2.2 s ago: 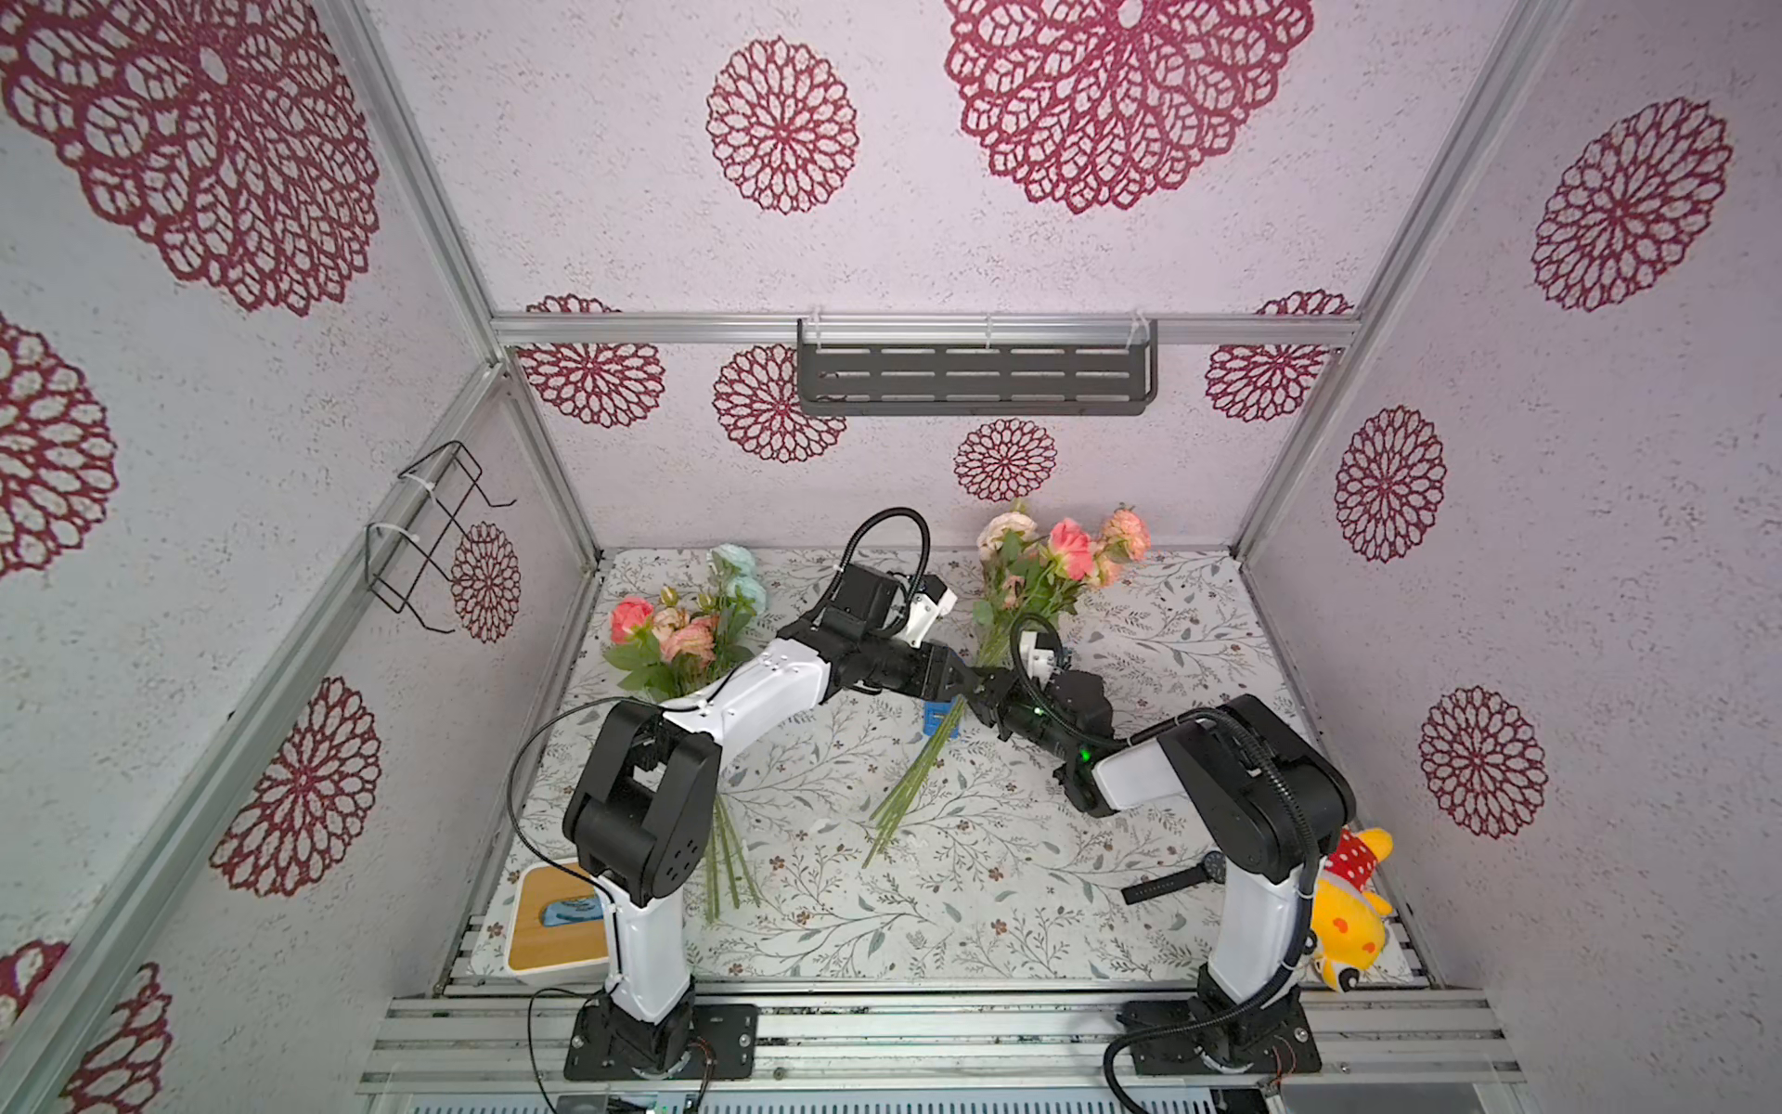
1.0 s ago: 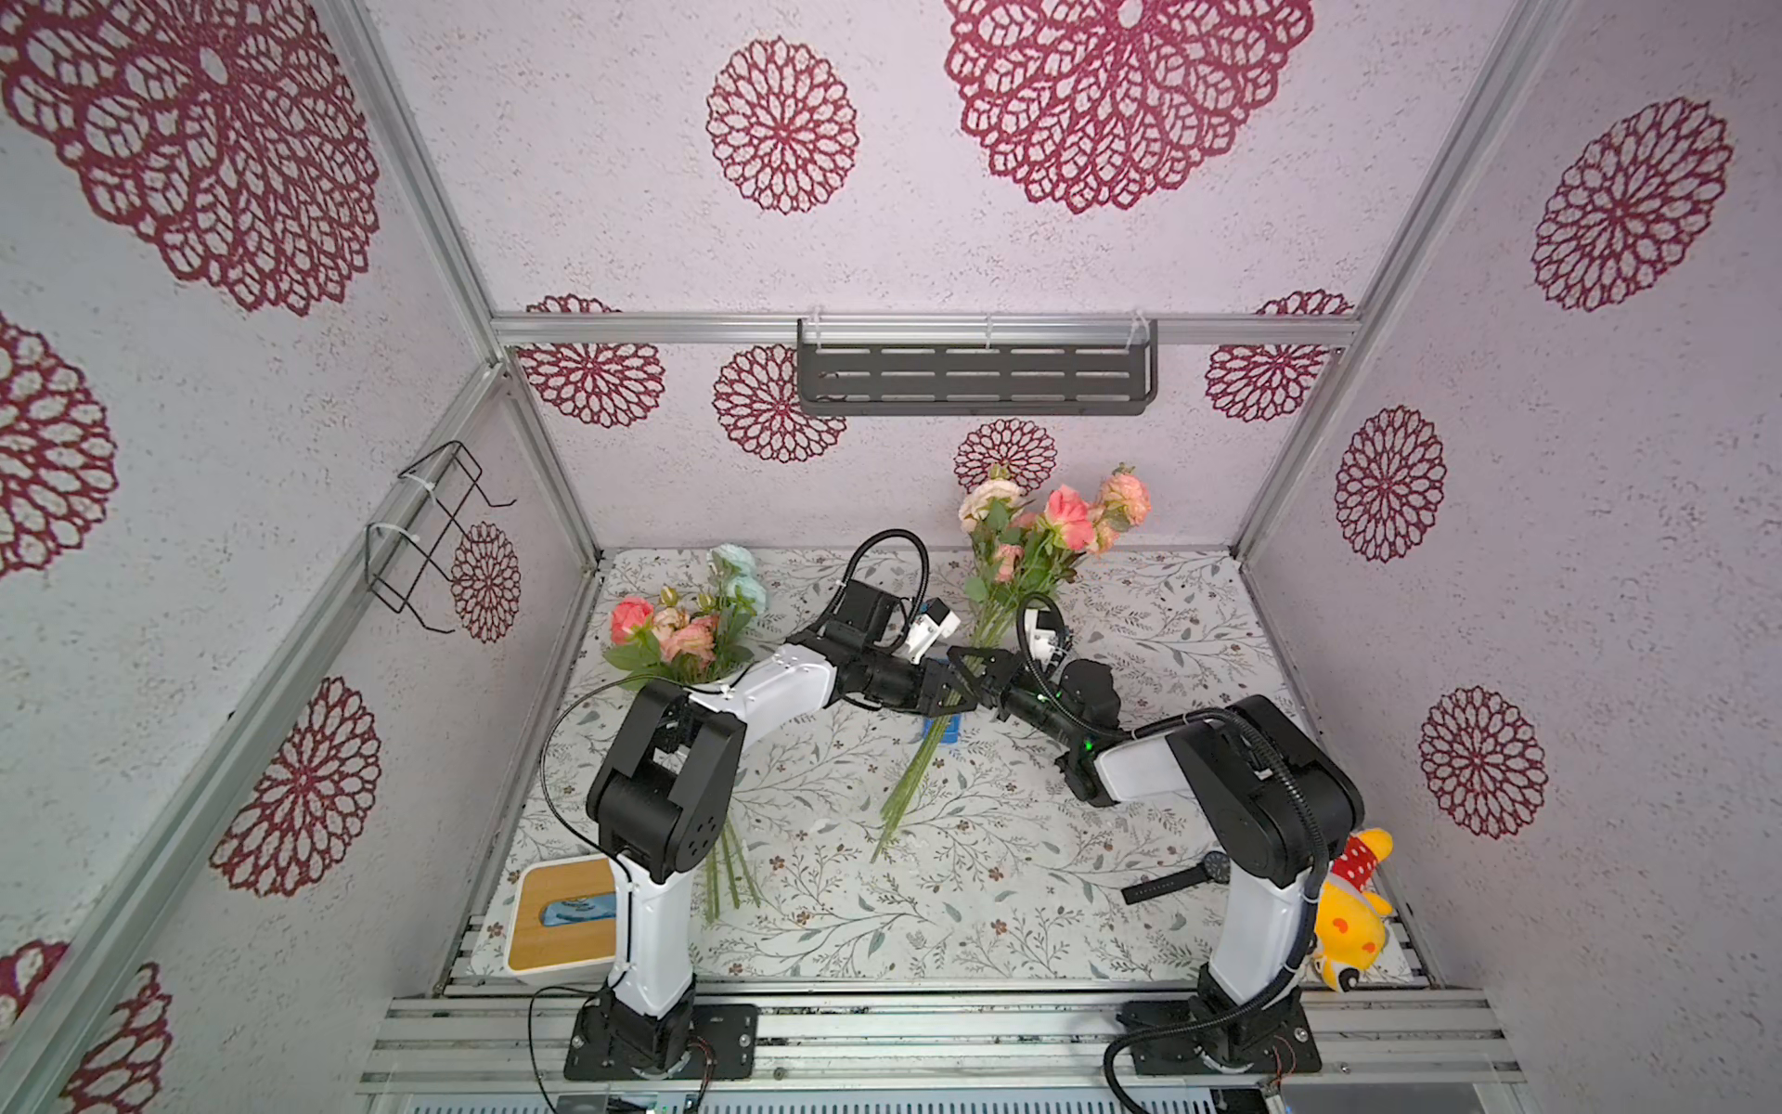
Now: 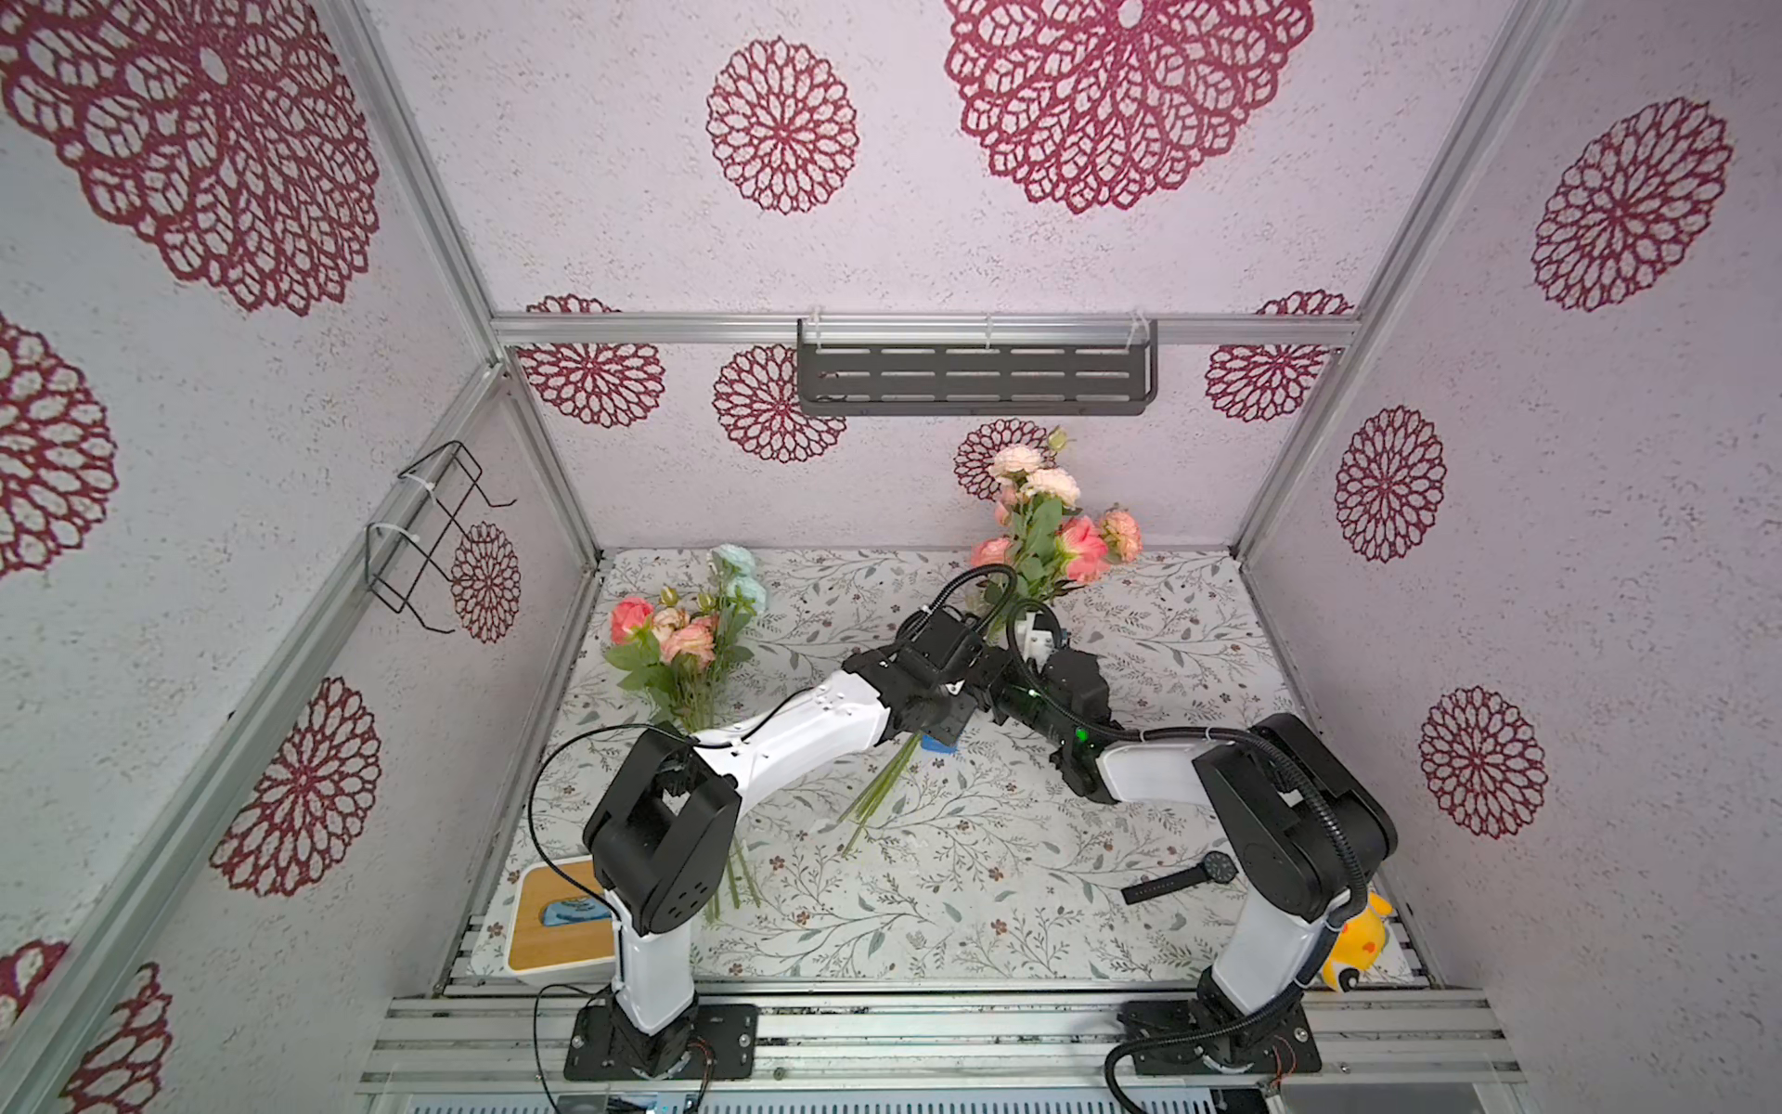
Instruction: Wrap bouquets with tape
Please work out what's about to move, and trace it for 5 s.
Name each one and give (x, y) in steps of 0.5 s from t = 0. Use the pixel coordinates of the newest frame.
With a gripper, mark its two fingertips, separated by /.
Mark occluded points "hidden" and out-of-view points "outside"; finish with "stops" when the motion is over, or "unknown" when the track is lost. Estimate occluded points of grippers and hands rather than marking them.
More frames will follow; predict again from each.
robot's left gripper: (943, 701)/(948, 705) (933, 678)/(960, 686) (960, 712)/(981, 718) (966, 715)/(968, 715) (942, 712)/(945, 714) (944, 708)/(947, 710) (945, 692)/(971, 704) (956, 719)/(979, 727) (973, 727)/(976, 728) (943, 721)/(947, 723) (938, 716)/(942, 718)

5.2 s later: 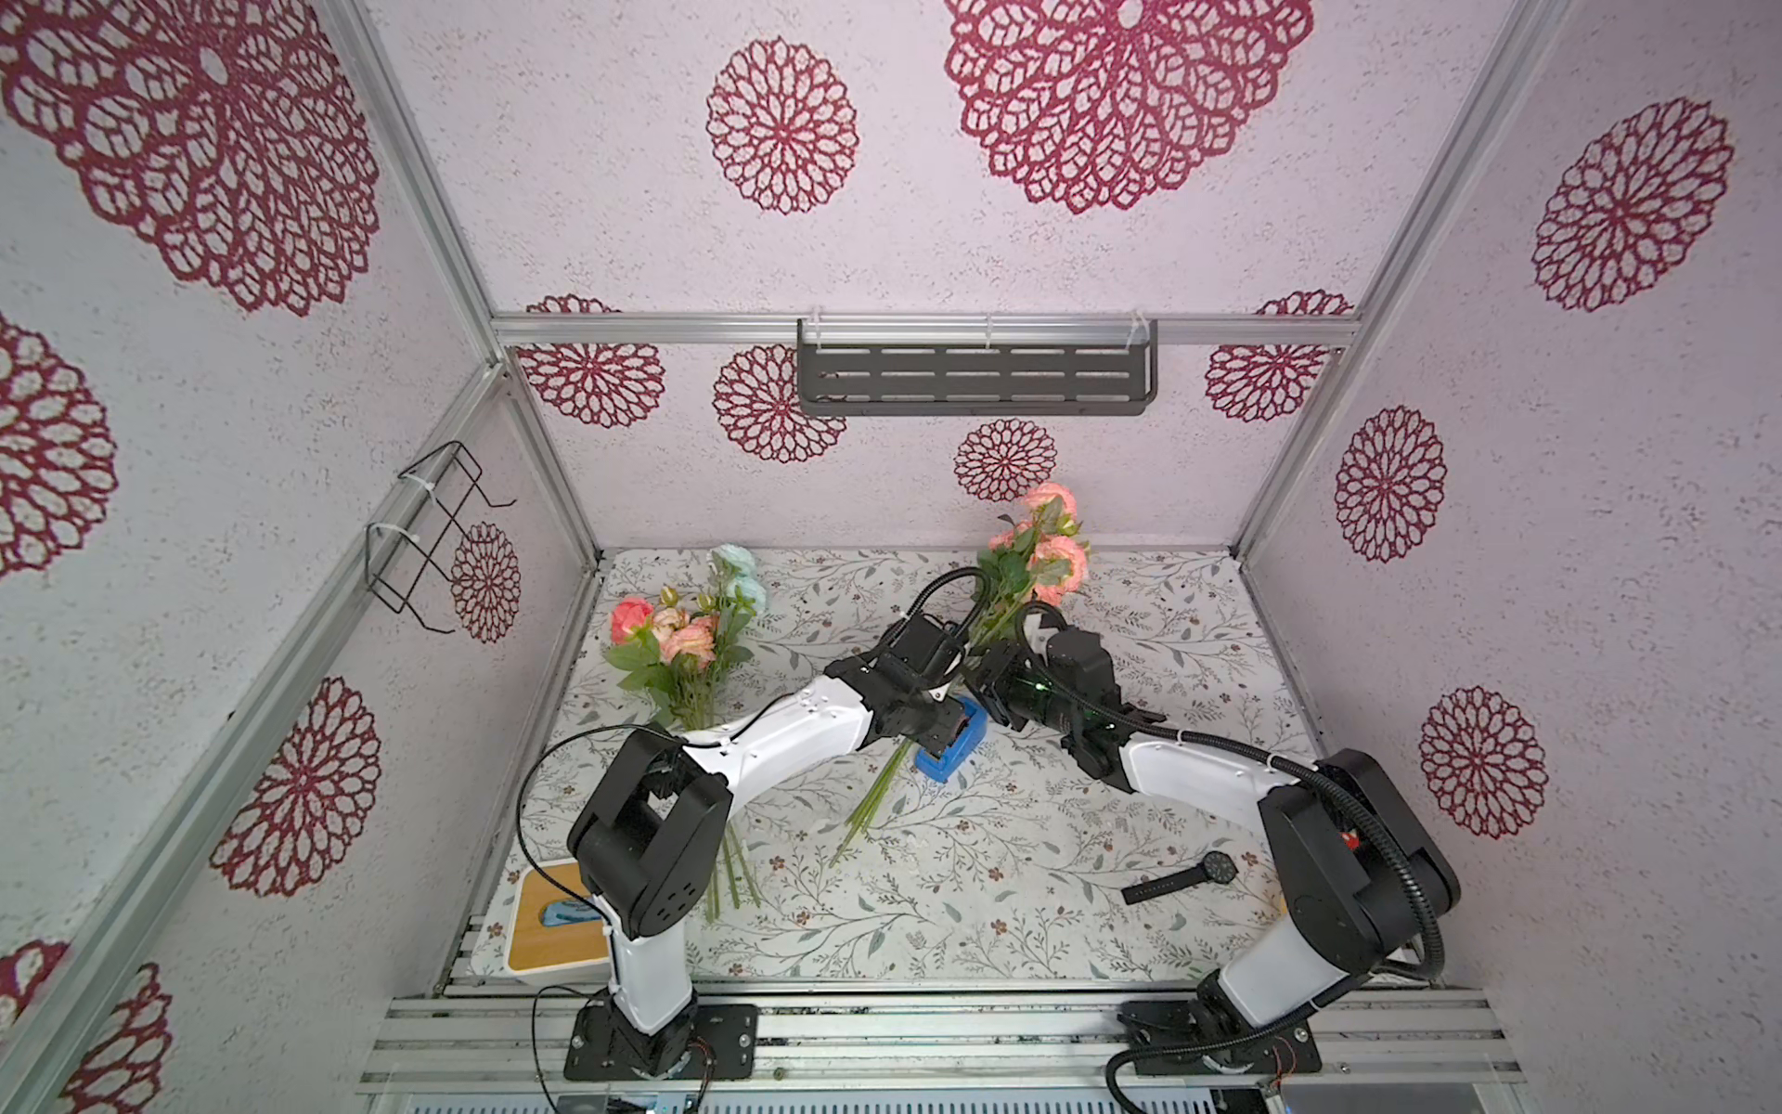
robot's left gripper: (937, 715)/(941, 717) (945, 709)/(948, 711) (941, 713)/(945, 715) (943, 707)/(966, 712) (963, 717)/(979, 719) (960, 718)/(965, 719) (946, 718)/(952, 720) (935, 713)/(947, 720) (948, 717)/(970, 722) (963, 741)/(980, 742) (957, 738)/(961, 739)

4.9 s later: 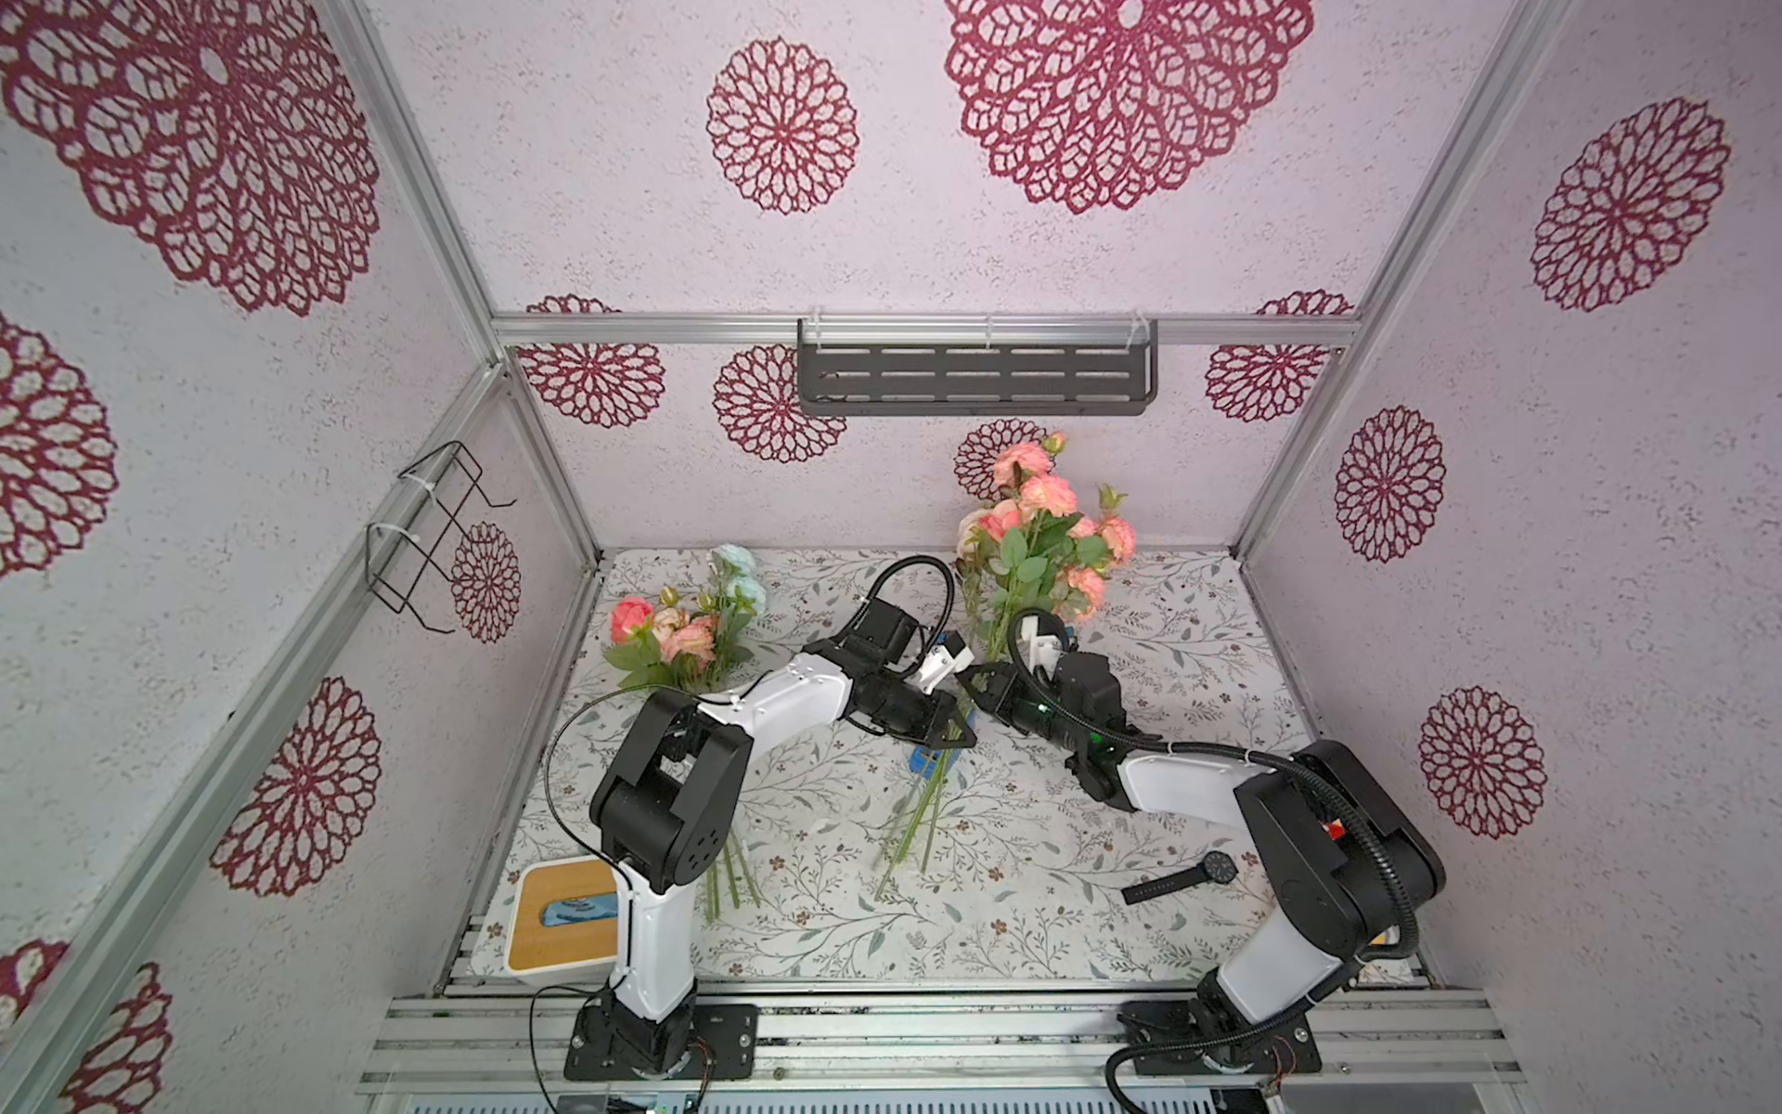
pink and cream flower bouquet: (1019, 571) (1002, 602) (1052, 691) (1066, 723) (1069, 749) (1065, 759) (1063, 761) (1059, 763) (1050, 765) (1054, 774) (1062, 774)
blue tape dispenser: (938, 738) (941, 738) (941, 744) (941, 742) (941, 739) (942, 730) (943, 718) (944, 707) stops
robot's left gripper: (968, 741)/(972, 741) (921, 746)/(925, 748) (909, 752)/(912, 757) (909, 750)/(910, 756) (912, 755)/(913, 761) (910, 764)/(911, 771) (912, 764)/(912, 770) (910, 759)/(910, 765) stops
robot's right gripper: (956, 672)/(963, 677) (971, 661)/(986, 671) (1013, 566)/(1030, 572) (972, 649)/(996, 655) (955, 693)/(974, 691) (959, 708)/(979, 704) (959, 704)/(972, 699) (961, 681)/(970, 675) (962, 679)/(967, 674) (962, 673)/(965, 668) (955, 661)/(963, 646)

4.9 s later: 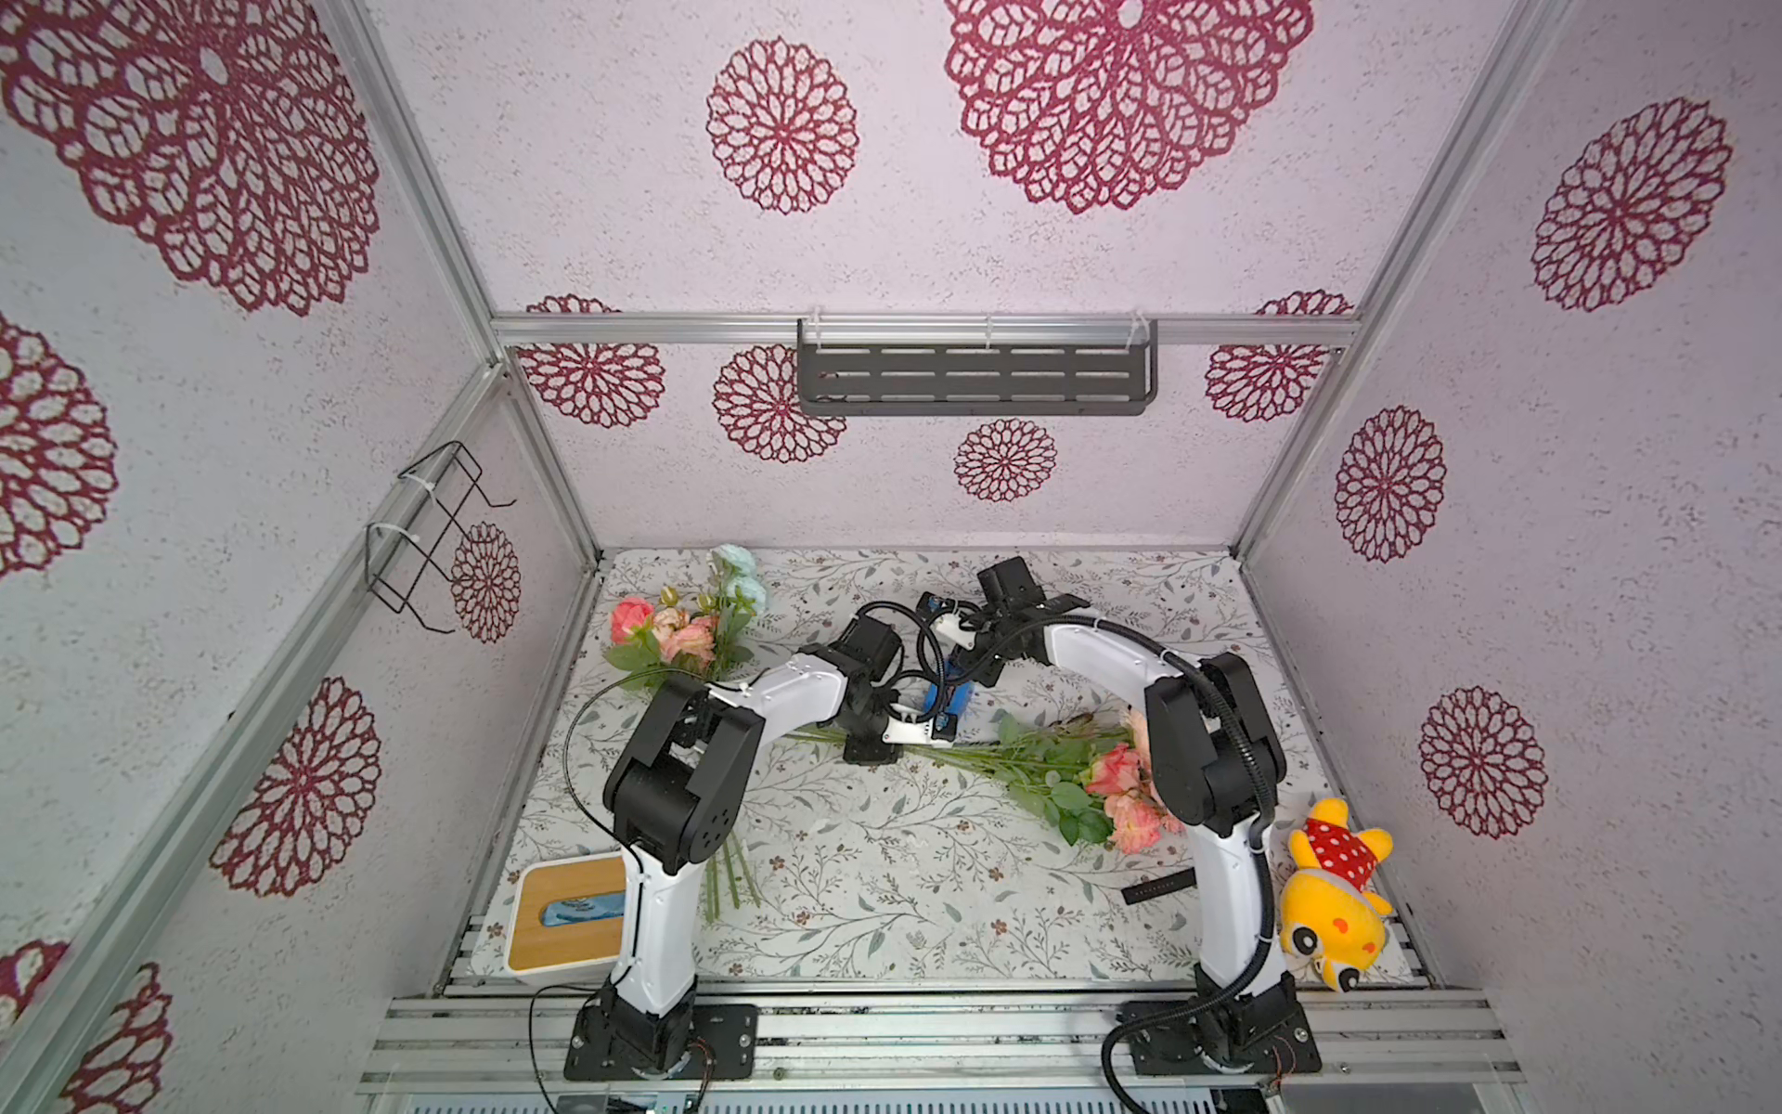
robot's right gripper: (954, 661)/(959, 650) (973, 631)/(988, 622) (967, 677)/(976, 679) (930, 708)/(936, 711) (920, 711)/(925, 714) (918, 711)/(923, 713) (918, 712)/(924, 714) (926, 718)/(931, 720) (927, 717)/(932, 717) (922, 722)/(926, 722) (923, 739)/(927, 740)

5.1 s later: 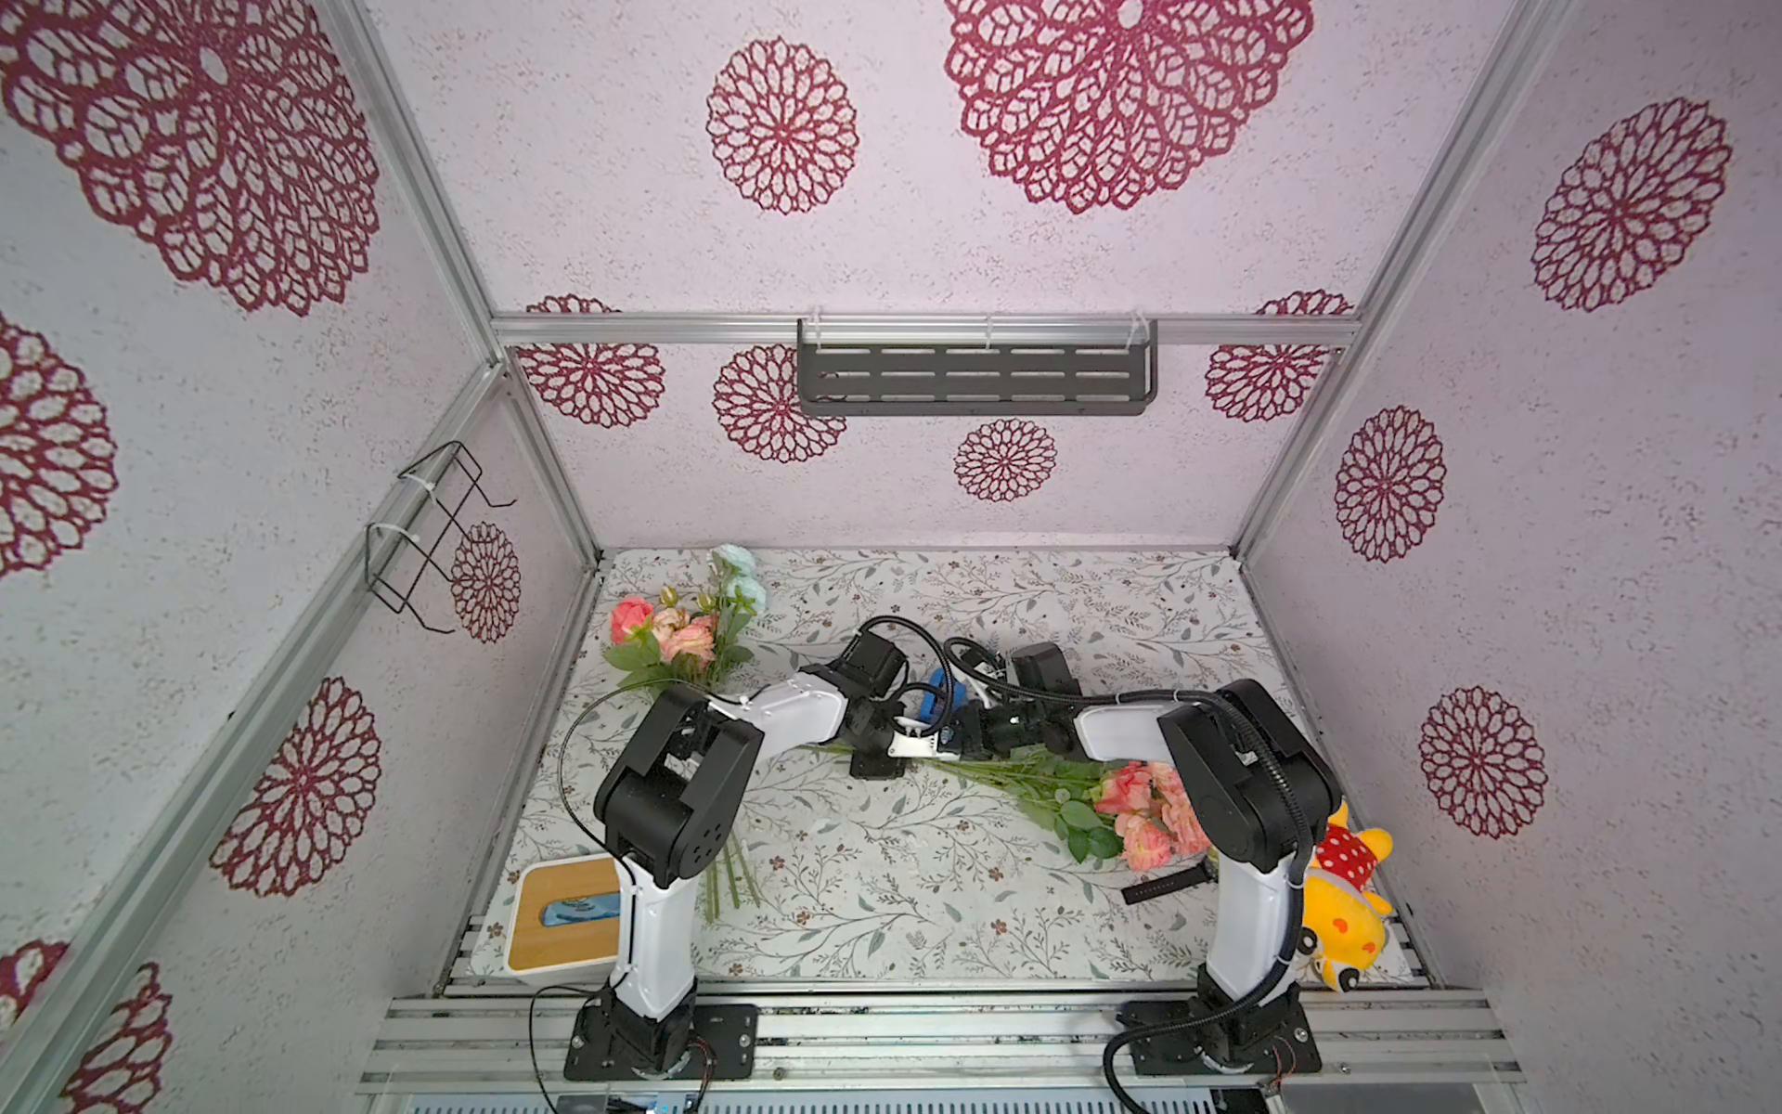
pink and cream flower bouquet: (1080, 797) (1077, 802) (1075, 808) (1080, 810) (1080, 810) (1077, 807) (1075, 807) (1074, 806) (1075, 803) (1089, 794) (1083, 749)
robot's left gripper: (909, 761)/(908, 767) (909, 763)/(908, 768) (902, 772)/(902, 778) (902, 776)/(902, 781) (902, 776)/(902, 782) (902, 777)/(902, 783) (901, 777)/(900, 783) (899, 777)/(899, 783) (900, 780)/(900, 786) (915, 780)/(915, 785) (943, 730)/(945, 735)
robot's right gripper: (923, 743)/(927, 745) (931, 750)/(936, 751) (935, 756)/(942, 756) (938, 749)/(945, 750) (920, 749)/(926, 751) (918, 746)/(920, 747) (920, 749)/(922, 749) (920, 752)/(922, 752) (929, 758)/(937, 757) (955, 716)/(969, 718) (1041, 617)/(1062, 622)

